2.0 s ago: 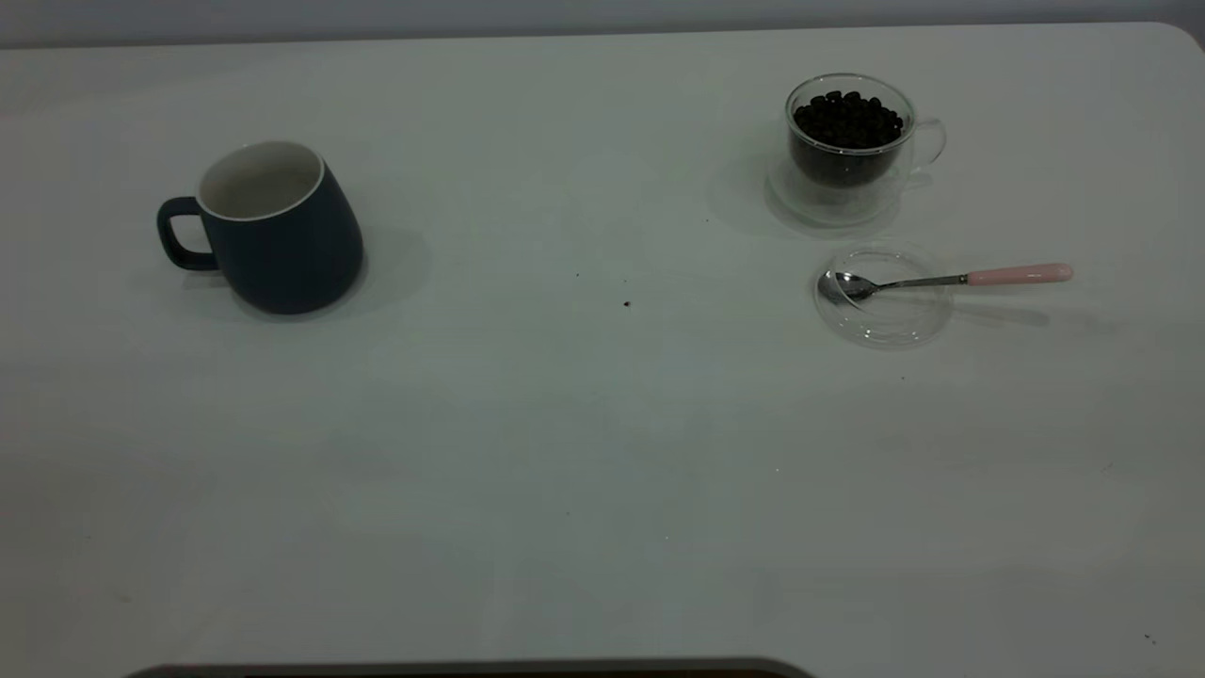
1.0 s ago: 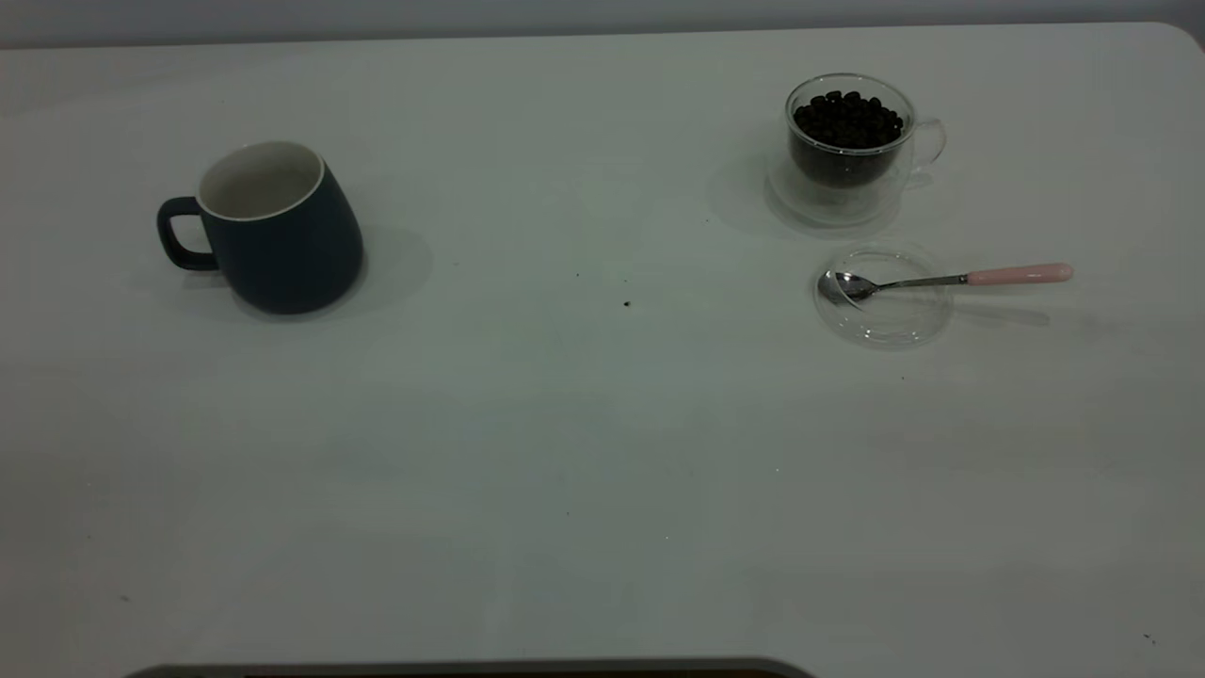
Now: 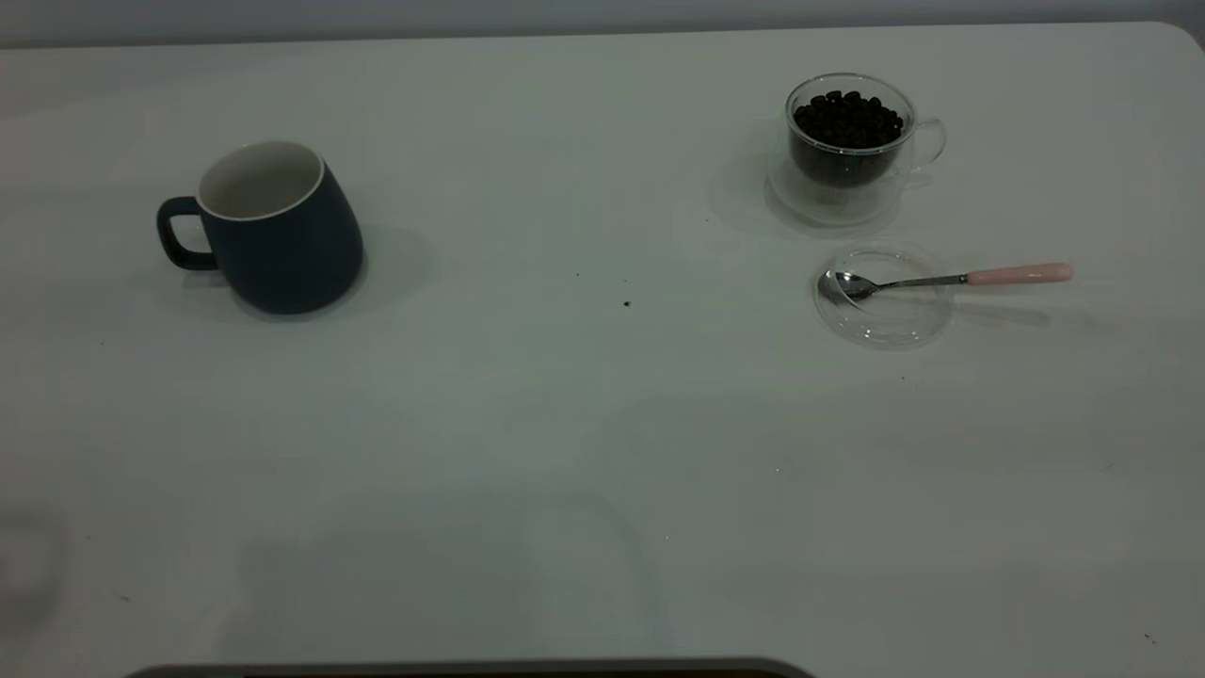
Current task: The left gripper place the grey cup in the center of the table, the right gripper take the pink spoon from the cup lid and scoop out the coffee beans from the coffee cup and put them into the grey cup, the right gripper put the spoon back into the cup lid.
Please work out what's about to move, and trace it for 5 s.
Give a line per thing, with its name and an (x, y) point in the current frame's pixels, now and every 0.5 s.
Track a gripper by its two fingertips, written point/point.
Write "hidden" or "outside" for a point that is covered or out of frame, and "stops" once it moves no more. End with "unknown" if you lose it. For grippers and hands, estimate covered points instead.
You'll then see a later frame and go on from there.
dark grey mug: (271, 228) (271, 228) (271, 228) (271, 228) (271, 228) (290, 223) (382, 209) (459, 214) (510, 219) (520, 220) (520, 220)
robot's left gripper: outside outside outside/(8, 149) (101, 180)/(114, 219) (150, 210)/(151, 247) (213, 218)/(210, 254) (318, 204)/(314, 243) (398, 199)/(393, 240) (451, 224)/(446, 265) (396, 198)/(392, 237) outside

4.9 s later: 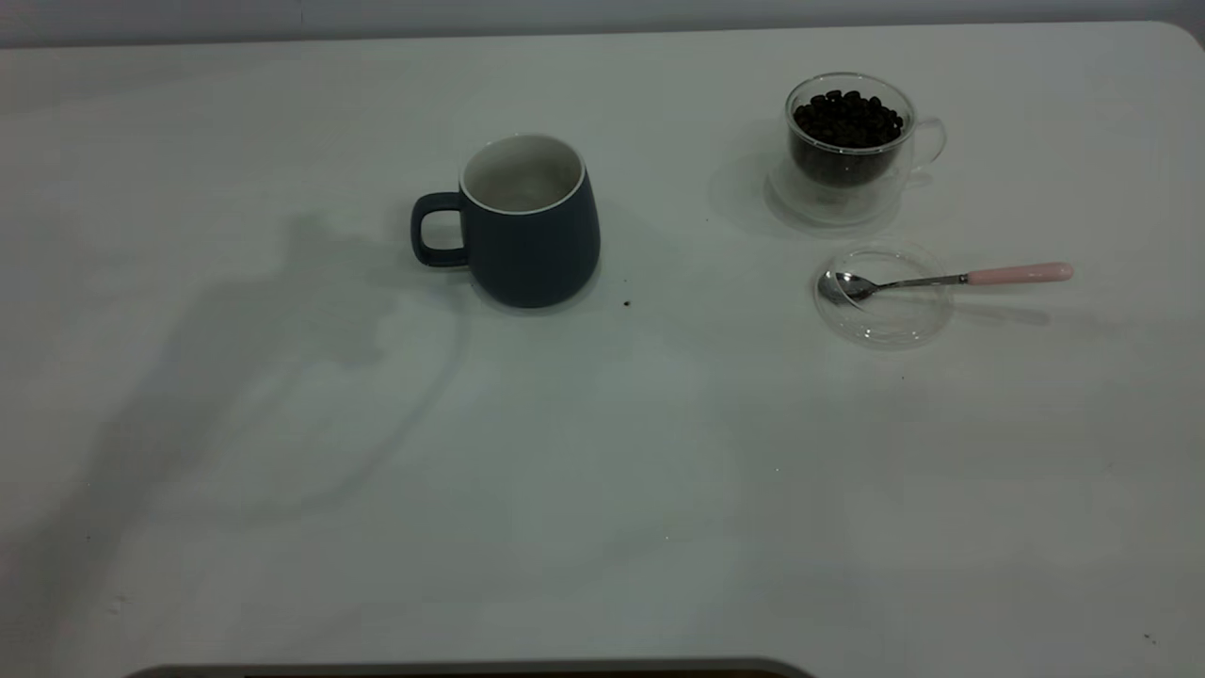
robot's right gripper: outside outside outside outside outside outside outside outside outside outside (1123, 145)/(1172, 170)

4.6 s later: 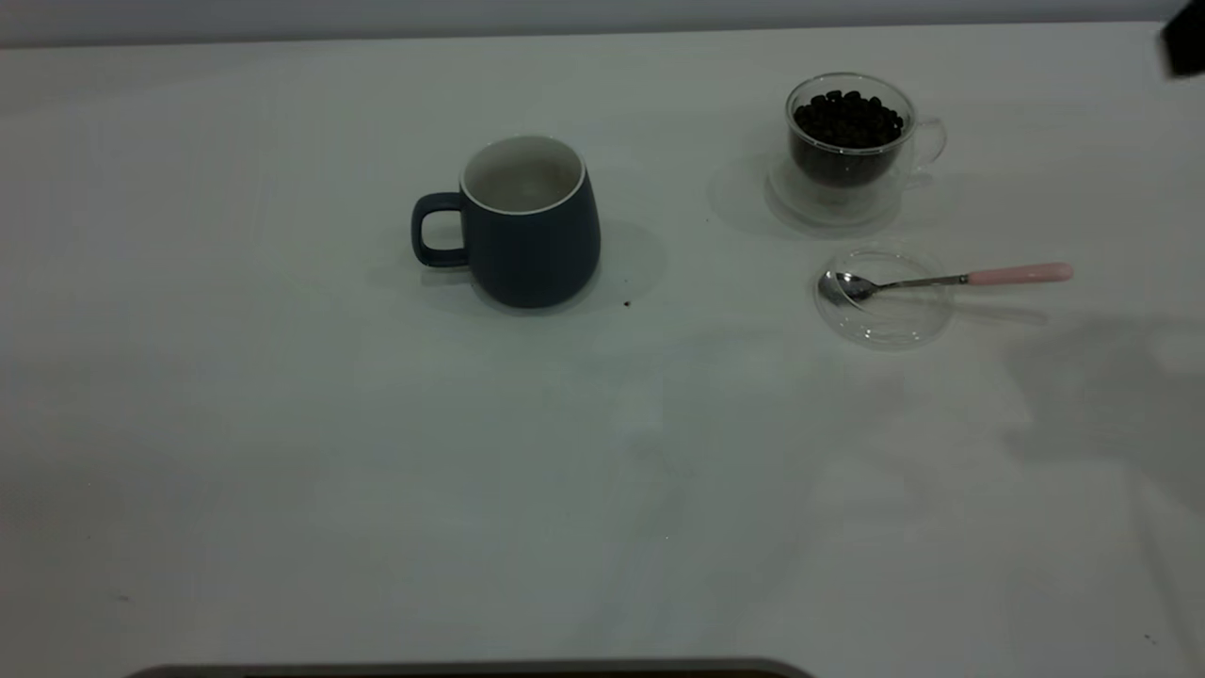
pink-handled spoon: (945, 281) (945, 281) (945, 281) (945, 281) (945, 281) (944, 279) (950, 269) (952, 216) (952, 151) (951, 85) (954, 91)
robot's right gripper: (1166, 61)/outside (1106, 201)/(1149, 228) (1102, 234)/(1129, 273) (1057, 234)/(1075, 285) (977, 265)/(996, 312) (978, 272)/(991, 304) (985, 279)/(987, 287) (1049, 198)/(1052, 203) (1043, 3)/(1047, 9) (995, 76)/(1000, 82) (998, 86)/(1004, 92)

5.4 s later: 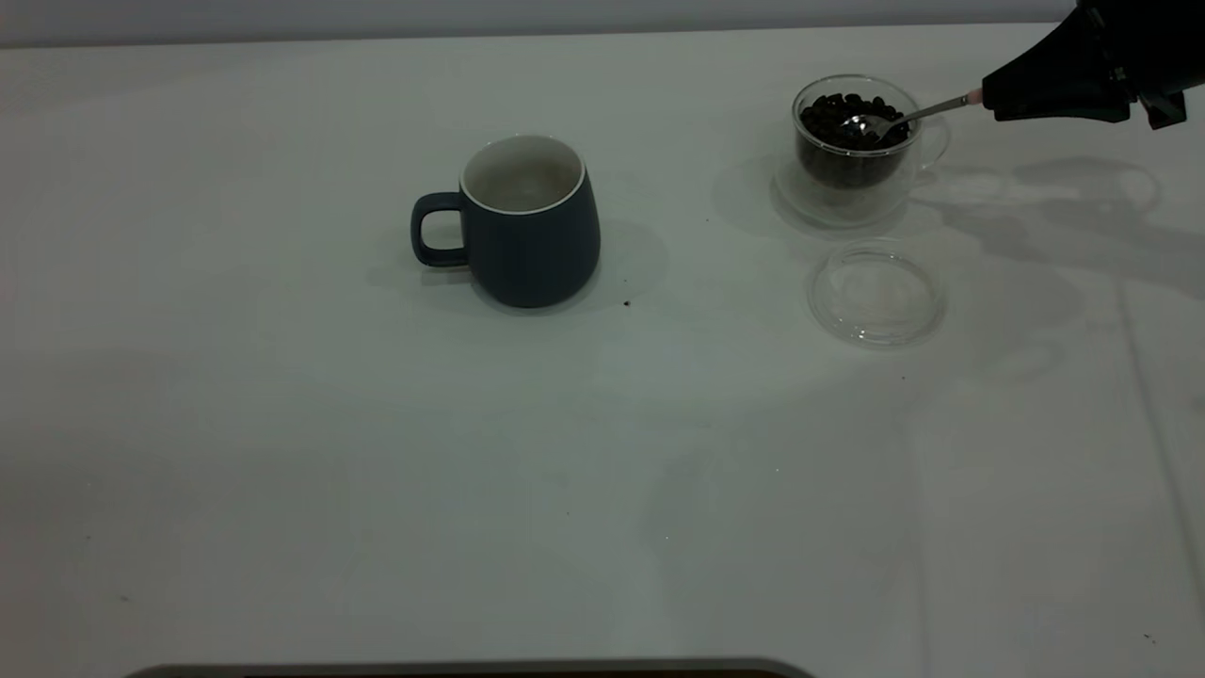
pink-handled spoon: (949, 105) (943, 104) (936, 121) (961, 113) (968, 100) (979, 85) (993, 74) (994, 66) (994, 68) (985, 51) (900, 38)
robot's right gripper: (988, 103)/(993, 110) (979, 107)/(983, 114) (973, 119)/(978, 127) (1001, 111)/(1005, 120) (1009, 98)/(1012, 108) (1020, 86)/(1022, 96) (1042, 77)/(1044, 88) (1043, 68)/(1044, 80) (1042, 70)/(1044, 81) (1049, 43)/(1050, 55) (943, 37)/(945, 49)

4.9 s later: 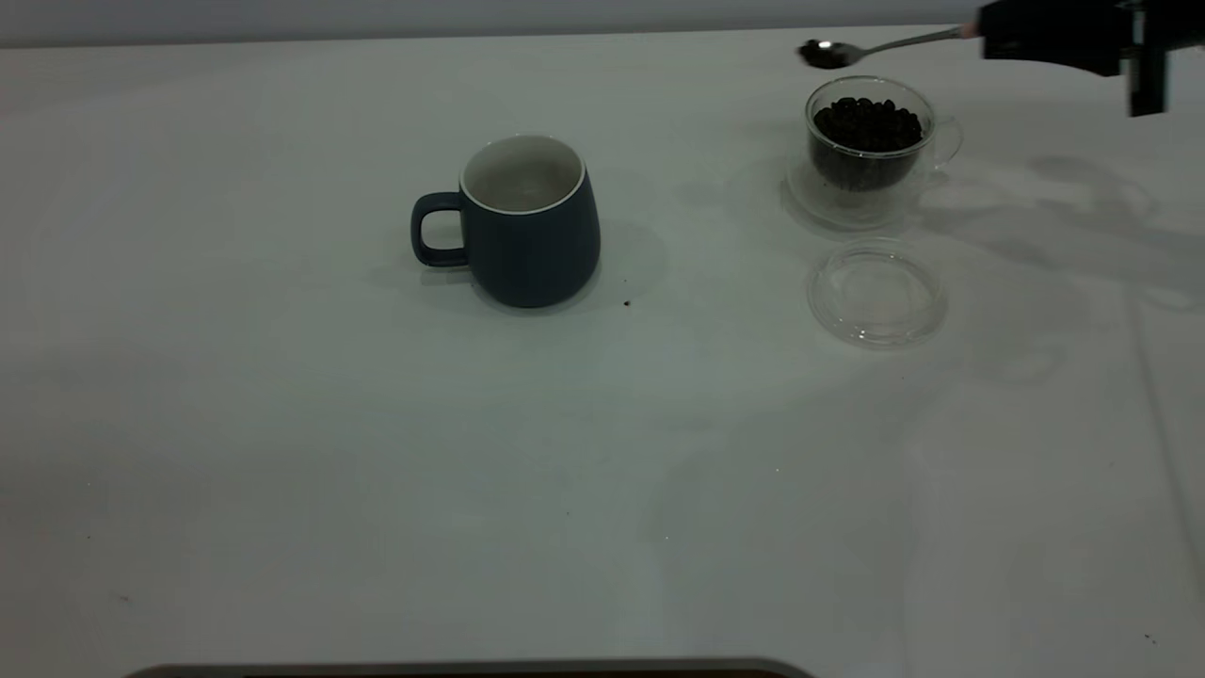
pink-handled spoon: (934, 36) (793, 44) (678, 68) (635, 97) (680, 73) (755, 19) (826, 71) (896, 181) (938, 266) (923, 269) (923, 283)
robot's right gripper: (976, 37)/(978, 49) (834, 35)/(837, 48) (713, 51)/(717, 64) (674, 92)/(680, 102) (661, 94)/(667, 98) outside (1062, 161)/(1069, 165) (1033, 254)/(1040, 258) (976, 266)/(981, 273) (962, 277)/(968, 284) (961, 284)/(977, 303)

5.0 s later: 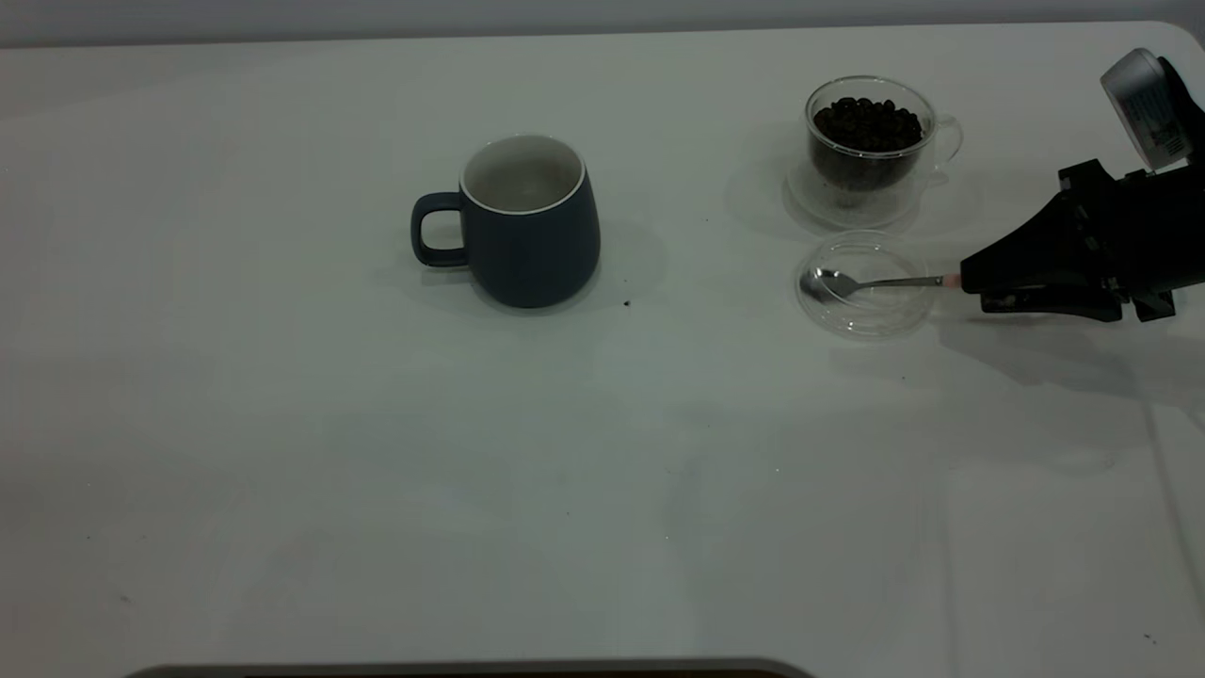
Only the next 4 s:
robot's right gripper: (961, 284)/(977, 303) (943, 281)/(973, 314) (949, 284)/(987, 317) (956, 244)/(996, 275) (1032, 132)/(1095, 148) outside outside outside outside

